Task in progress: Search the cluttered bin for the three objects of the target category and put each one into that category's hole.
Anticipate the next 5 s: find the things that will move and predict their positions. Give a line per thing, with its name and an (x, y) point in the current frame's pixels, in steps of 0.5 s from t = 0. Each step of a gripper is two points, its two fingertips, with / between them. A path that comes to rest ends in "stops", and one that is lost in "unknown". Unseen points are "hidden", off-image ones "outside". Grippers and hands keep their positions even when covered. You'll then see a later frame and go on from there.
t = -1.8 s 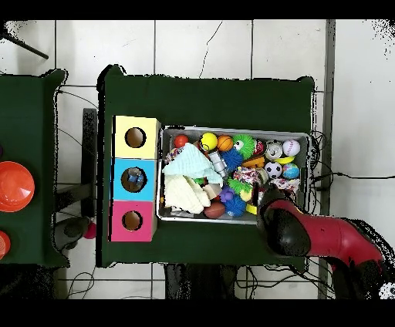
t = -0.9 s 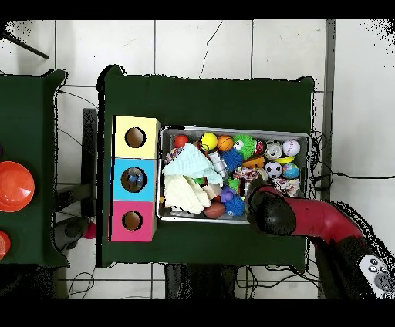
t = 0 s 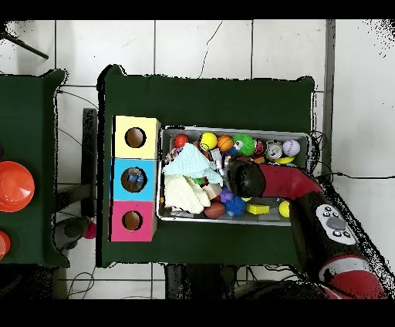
green spiky ball: (244, 145) (245, 145) (245, 144) (245, 144) (245, 146) (246, 149) (247, 154) (250, 157) (256, 159) (258, 162) (258, 162)
silver-grey toy: (217, 160) (218, 160) (219, 160) (219, 161) (221, 161) (224, 161) (224, 160) (226, 161) stops
blue spiky ball: (232, 157) hidden hidden hidden hidden (245, 167) hidden hidden (272, 173) (275, 176) (276, 177)
gripper: (230, 155)/(241, 156) (233, 152)/(244, 153) (234, 151)/(245, 152) (240, 150)/(240, 150) (243, 155)/(243, 155) (257, 163)/(257, 163) (263, 163)/(263, 163) (268, 164)/(268, 164) (275, 167)/(275, 167) (285, 173)/(297, 175) (289, 174)/(300, 176)

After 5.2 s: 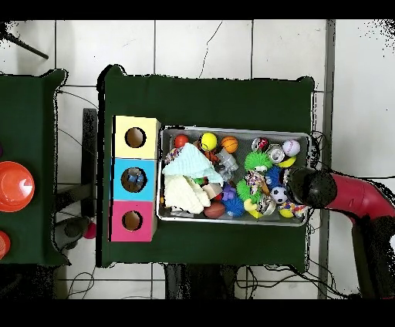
silver-grey toy: (228, 161) (228, 161) (228, 161) (226, 160) (226, 160) (231, 160) (238, 159) (244, 157) (239, 159) (239, 159) (233, 161)
gripper: (286, 172)/(298, 174) (269, 166)/(279, 170) (254, 169)/(265, 172) (234, 165)/(245, 166) (213, 164)/(224, 164) (213, 175)/(224, 174) (227, 175)/(238, 173) (237, 175)/(249, 173) (245, 178)/(256, 177) (249, 178)/(261, 177) (252, 161)/(264, 160)

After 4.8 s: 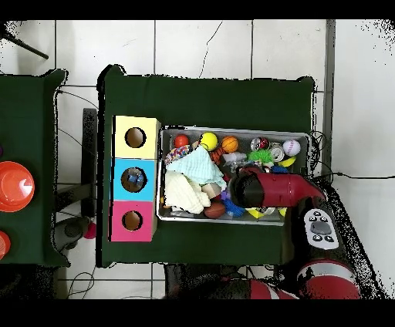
silver-grey toy: (235, 159) (229, 164) stops
gripper: (251, 171)/(262, 170) (254, 153)/(266, 153) (251, 152)/(262, 154) (242, 157)/(253, 160) (233, 152)/(244, 155) (226, 149)/(237, 152) (226, 162)/(238, 164) (235, 171)/(246, 173) (242, 169)/(254, 171) (249, 161)/(260, 163) (249, 159)/(260, 162)

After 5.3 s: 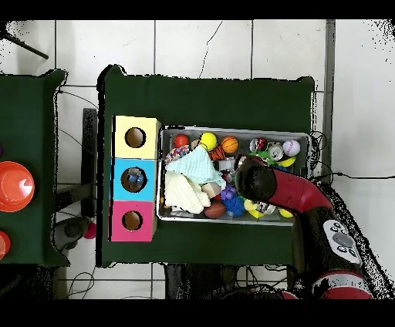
gripper: (246, 157)/(257, 160) (240, 154)/(251, 158) (239, 154)/(250, 158) (238, 155)/(249, 159) (231, 157)/(242, 160) (229, 157)/(241, 160) (236, 165)/(247, 167) (240, 171)/(251, 173) (239, 169)/(251, 172) (239, 166)/(251, 169) (236, 163)/(248, 166)

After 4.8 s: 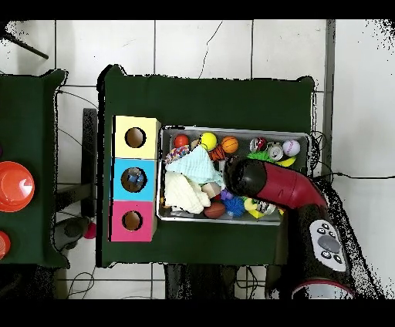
gripper: (237, 163)/(249, 166) (231, 163)/(243, 166) (229, 163)/(241, 166) (232, 165)/(244, 167) (236, 165)/(248, 168) (239, 161)/(250, 164) (240, 160)/(251, 163) (236, 158)/(248, 161) stops

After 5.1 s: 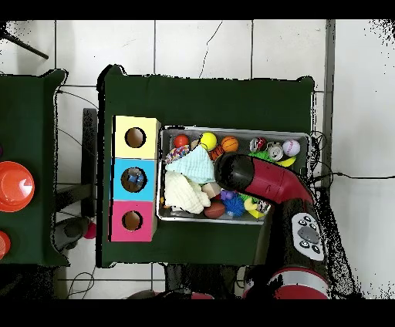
gripper: (233, 159)/(245, 162) (232, 161)/(243, 164) (230, 160)/(241, 164) (229, 159)/(240, 163) (229, 163)/(240, 167) (228, 164)/(239, 168) (227, 165)/(238, 168) (226, 166)/(237, 169) (228, 173)/(239, 176) (231, 180)/(242, 181) (232, 182)/(243, 184)

